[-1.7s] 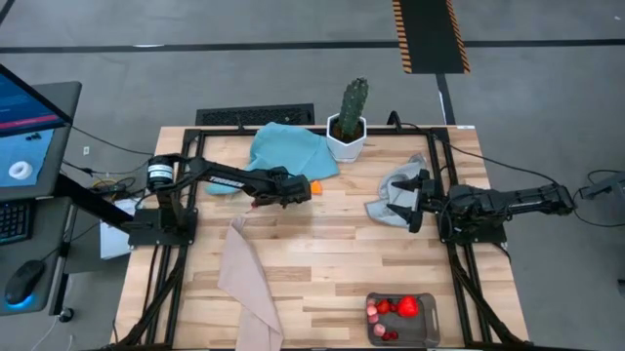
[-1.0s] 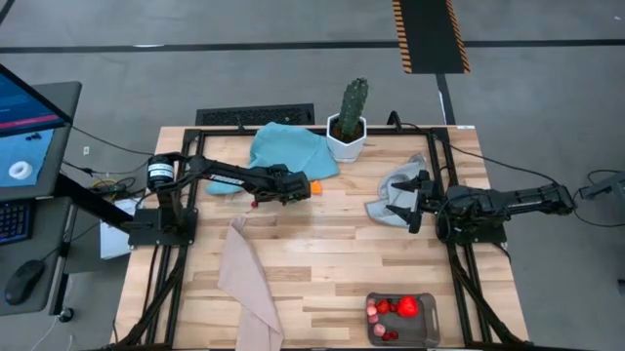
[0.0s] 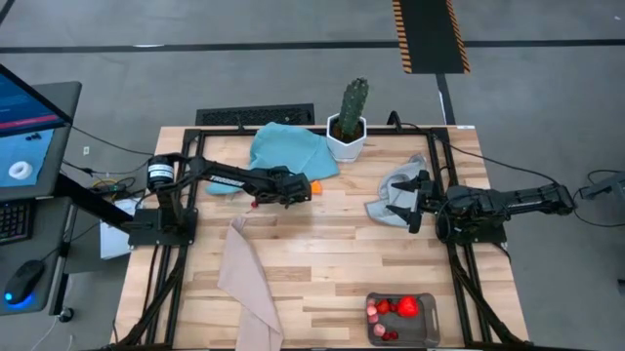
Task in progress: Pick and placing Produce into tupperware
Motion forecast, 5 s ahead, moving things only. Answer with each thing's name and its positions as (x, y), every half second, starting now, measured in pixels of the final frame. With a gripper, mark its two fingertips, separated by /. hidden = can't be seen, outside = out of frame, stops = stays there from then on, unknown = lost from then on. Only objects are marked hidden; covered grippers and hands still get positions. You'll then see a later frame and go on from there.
green toy watermelon: hidden hidden hidden (331, 248) (347, 269) (358, 287) (365, 304) (375, 306) (382, 305) (386, 304) (391, 323)
robot's left gripper: (283, 196)/(299, 195) (295, 201)/(310, 204) (320, 224)/(332, 232) (336, 251)/(344, 263) (348, 267)/(357, 281) (367, 282)/(374, 303) (368, 296)/(370, 319) (383, 295)/(386, 319) (388, 295)/(391, 318) stops

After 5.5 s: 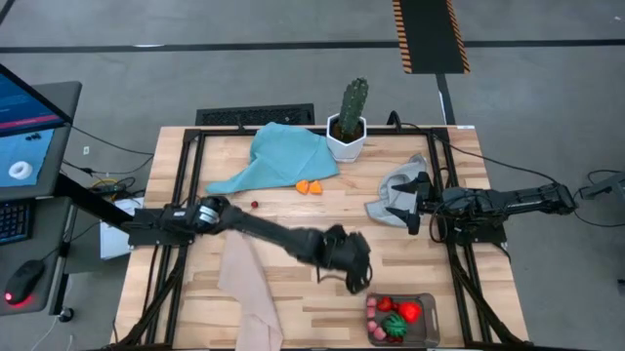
robot's left gripper: (356, 252)/(364, 270) (343, 214)/(355, 222) (324, 200)/(336, 207) (285, 192)/(294, 198) (253, 197)/(262, 201) (246, 205)/(255, 208) (247, 208)/(257, 211) (247, 208)/(256, 211) (249, 208)/(255, 209) (251, 208)/(253, 208) (254, 209)/(254, 209)

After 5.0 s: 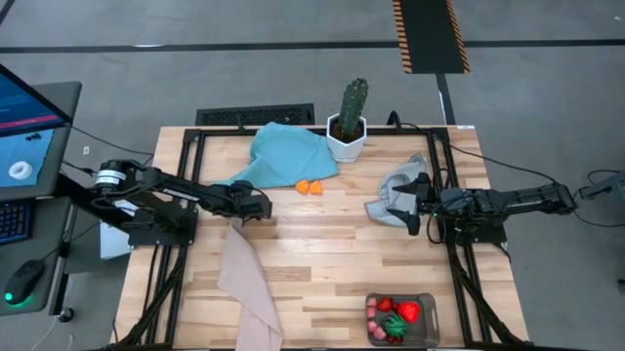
dark red cherry: hidden hidden hidden hidden (377, 286) (377, 294) (378, 308) (380, 321) stops
robot's left gripper: (254, 209)/(254, 209) (270, 213)/(270, 213) (297, 220)/(297, 220) (336, 251)/(336, 251) (363, 280)/(363, 280) (376, 309)/(376, 309) (381, 309)/(381, 310) (378, 294)/(378, 303) (353, 242)/(354, 243) (334, 213)/(334, 213) (324, 186)/(325, 186)

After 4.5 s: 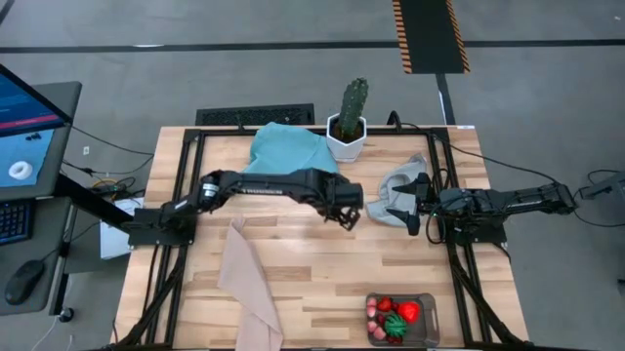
robot's left gripper: (333, 211)/(333, 211) (325, 185)/(325, 185) (316, 184)/(325, 186) (313, 184)/(328, 183) (306, 186)/(320, 183) (308, 188)/(321, 186) (308, 190)/(321, 189) (310, 189)/(319, 188) (316, 193)/(325, 194) (332, 208)/(342, 212) (363, 249)/(370, 258)

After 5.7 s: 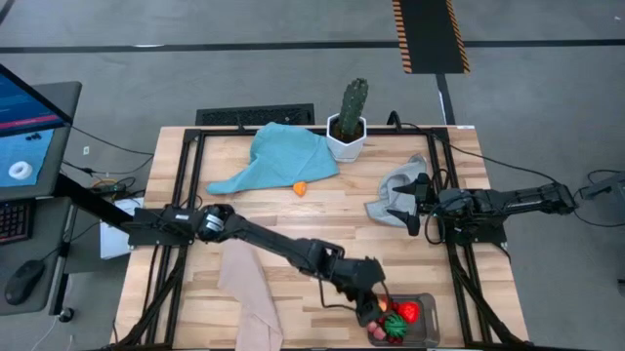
robot's left gripper: (377, 300)/(382, 310) (379, 303)/(386, 316) (377, 288)/(387, 303) (344, 231)/(361, 239) (312, 200)/(330, 205) (323, 191)/(338, 201) (322, 179)/(334, 188) (369, 162)/(375, 175) (397, 165)/(398, 179) (384, 172)/(387, 183) (329, 175)/(340, 178)

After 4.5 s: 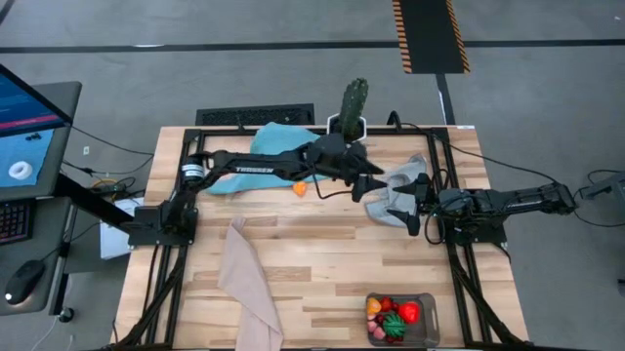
orange toy fruit: (300, 188) (300, 188) (300, 188) (300, 188) (300, 188) (300, 188) (300, 188) hidden hidden (349, 246) (356, 272)
robot's left gripper: (384, 172)/(387, 183) (329, 175)/(340, 178) (307, 181)/(322, 183) (296, 183)/(316, 184) (290, 188)/(310, 189) (291, 187)/(311, 189) (294, 188)/(307, 190) (302, 193)/(311, 196) (322, 209)/(331, 214) (343, 232)/(350, 240) (358, 270)/(361, 281)

